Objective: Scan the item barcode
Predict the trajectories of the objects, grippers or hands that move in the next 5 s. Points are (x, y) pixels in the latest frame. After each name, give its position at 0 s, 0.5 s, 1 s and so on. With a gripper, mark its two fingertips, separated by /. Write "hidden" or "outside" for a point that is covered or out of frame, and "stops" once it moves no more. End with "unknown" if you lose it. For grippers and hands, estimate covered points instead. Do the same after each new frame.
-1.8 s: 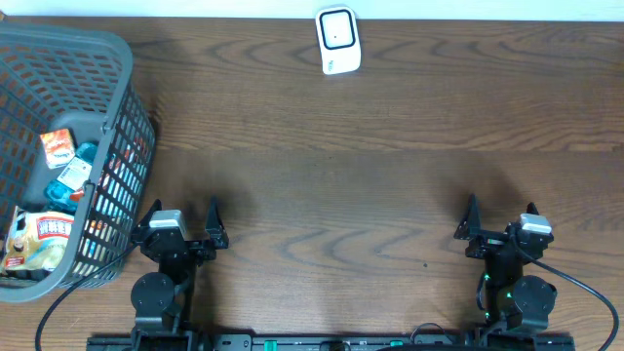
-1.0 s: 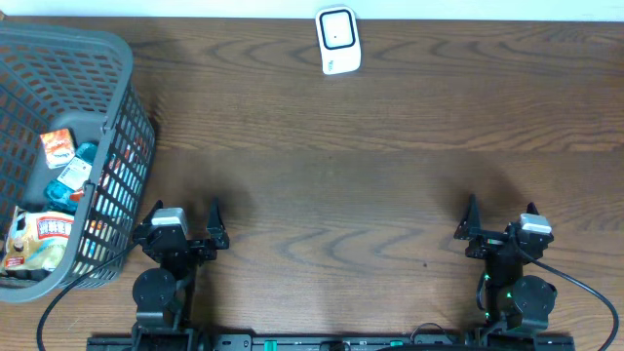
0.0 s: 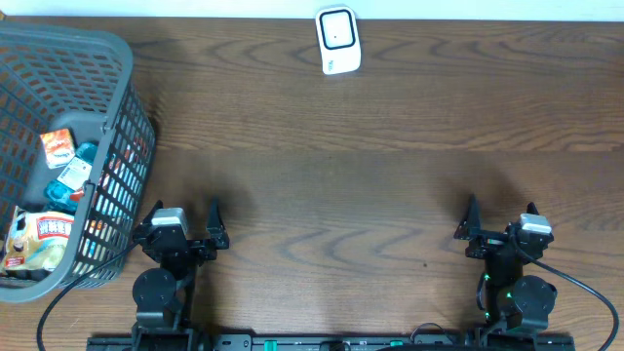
robot's left gripper: (161, 203)/(212, 199) (161, 203)/(212, 199) (150, 200)/(205, 196) (142, 183)/(200, 178) (152, 188)/(209, 185) (152, 186)/(209, 183) (152, 181)/(209, 176) (150, 178)/(208, 173) (148, 173)/(206, 168) (142, 167)/(201, 160) (115, 120)/(182, 112)

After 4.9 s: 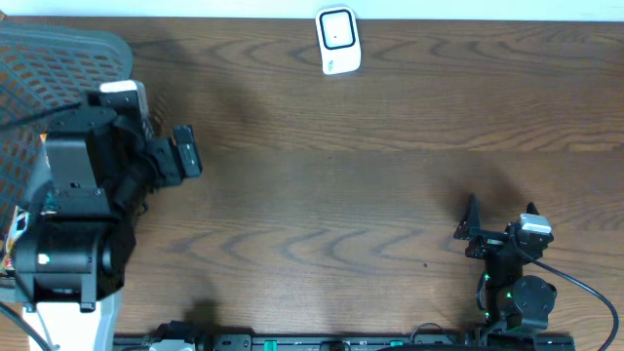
yellow snack bag: (39, 241) (39, 241) (39, 241) (39, 241) (39, 241) (39, 241) (42, 235) (34, 201) (35, 143) (168, 102) (298, 147)
robot's left gripper: (120, 132)/(186, 124) (50, 73)/(125, 55) outside/(27, 108) (20, 217)/(51, 170) (55, 243)/(83, 201) (69, 252)/(76, 240) (68, 238)/(70, 235) (19, 183)/(21, 179) outside (198, 91)/(202, 91) (319, 160)/(322, 161)

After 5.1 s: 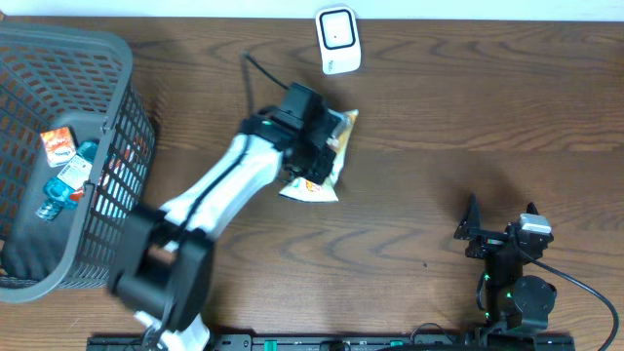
yellow snack bag: (320, 160) (327, 181) (327, 181) (333, 185) stops
robot's left gripper: (326, 168)/(329, 169) (317, 142)/(349, 160) (329, 146)/(331, 147) (334, 186)/(335, 187) (325, 184)/(338, 188) (207, 43)/(278, 63) outside/(31, 79) (12, 172)/(43, 122) (54, 193)/(77, 149) (68, 212)/(88, 170) (99, 208)/(108, 185)

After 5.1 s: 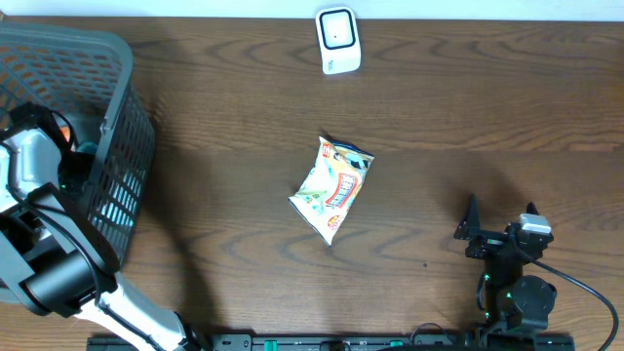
red wrapped bar: hidden hidden (70, 129) (164, 126) (289, 157) (370, 180) (382, 190) (387, 194) stops
robot's left gripper: (102, 201)/(105, 194) (88, 183)/(88, 182) (30, 149)/(30, 147) (144, 122)/(145, 121) (308, 130)/(310, 130) (355, 171)/(376, 178) (328, 133)/(372, 151) (177, 103)/(244, 104) (45, 156)/(98, 112) (35, 167)/(76, 116) (15, 187)/(45, 132)

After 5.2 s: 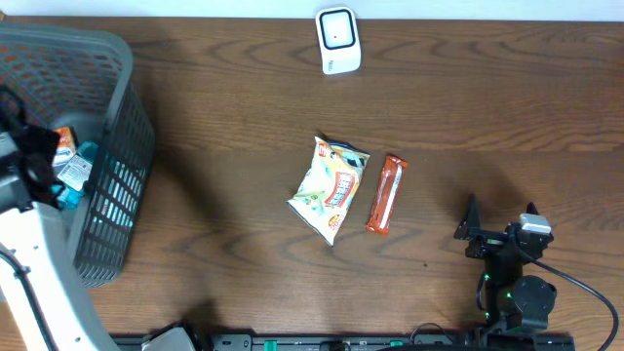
light teal packet: (115, 193) (115, 193) (115, 193) (115, 193) (115, 193) (115, 193) (115, 193) (115, 193) (114, 192) (106, 183) (87, 154)
robot's left gripper: (0, 204)/(22, 146) (10, 218)/(26, 165) (32, 224)/(50, 176) (41, 228)/(60, 182) (42, 226)/(60, 181) (77, 229)/(91, 186) (102, 221)/(115, 178) (105, 205)/(110, 189) (106, 197)/(106, 194) (102, 201)/(104, 198) (64, 179)/(66, 176)

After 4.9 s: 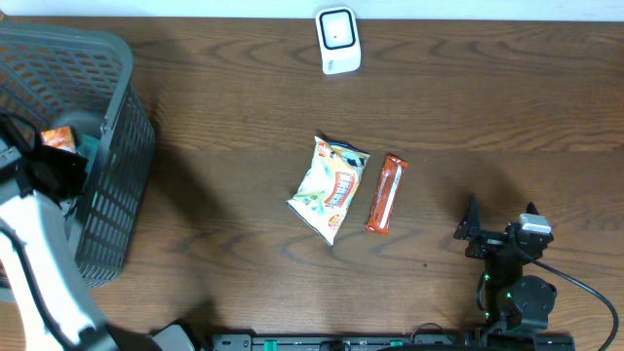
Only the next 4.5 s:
light teal packet: (86, 158) (93, 140) (99, 121) (77, 74) (159, 65) (247, 100) (295, 134) (314, 159) (317, 173) (317, 173)
gray plastic basket: (60, 158) (71, 159) (81, 160) (88, 161) stops
small orange pack: (58, 147) (73, 146) (89, 145) (98, 144) hidden hidden (98, 144) stops
blue mouthwash bottle: (70, 179) (86, 179) (101, 179) (110, 178) (110, 178) hidden (110, 178) stops
robot's left gripper: (71, 180)/(72, 177) (62, 160)/(63, 156) (84, 131)/(87, 129) (32, 81)/(34, 78) (122, 56)/(125, 55) (229, 88)/(232, 88) (278, 110)/(281, 110) (307, 145)/(309, 146) (296, 160)/(333, 166) (294, 119)/(340, 127)

